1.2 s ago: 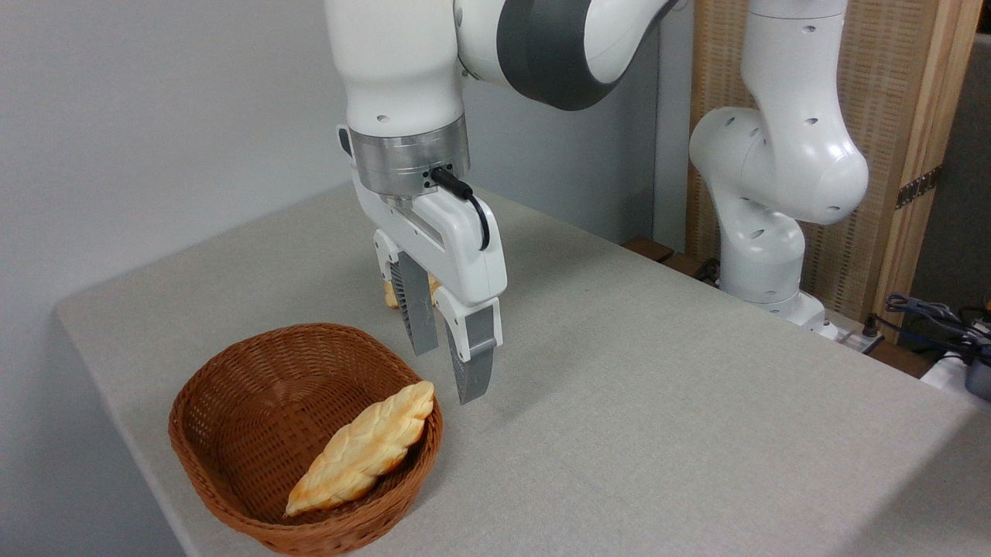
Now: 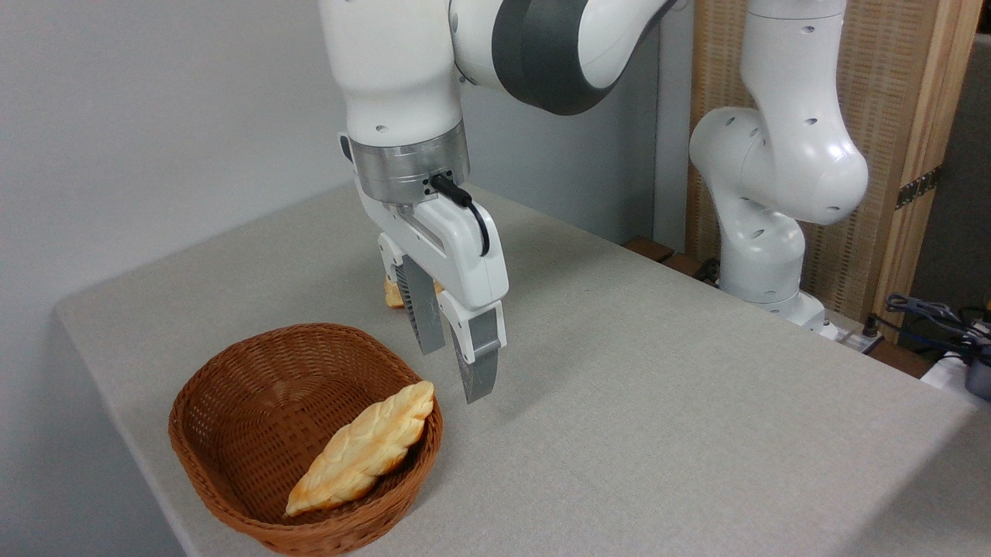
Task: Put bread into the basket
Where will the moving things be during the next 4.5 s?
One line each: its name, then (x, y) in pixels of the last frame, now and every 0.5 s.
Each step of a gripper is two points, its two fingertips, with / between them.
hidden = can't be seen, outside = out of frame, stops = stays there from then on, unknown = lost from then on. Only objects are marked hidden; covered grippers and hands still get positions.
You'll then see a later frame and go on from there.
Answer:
round golden bread roll: (415, 283) (415, 283) (415, 283) (415, 283) (411, 284) (408, 286) (401, 281) (373, 293) (341, 309) (344, 323)
white robot gripper with gray fingers: (478, 398)/(432, 348) (448, 365)/(415, 320) (427, 296)/(419, 257) (422, 268)/(422, 232) (417, 288)/(418, 253) (415, 304)/(414, 268) (409, 298)/(406, 270) (385, 310)/(377, 285) (356, 328)/(342, 305) (361, 337)/(345, 314)

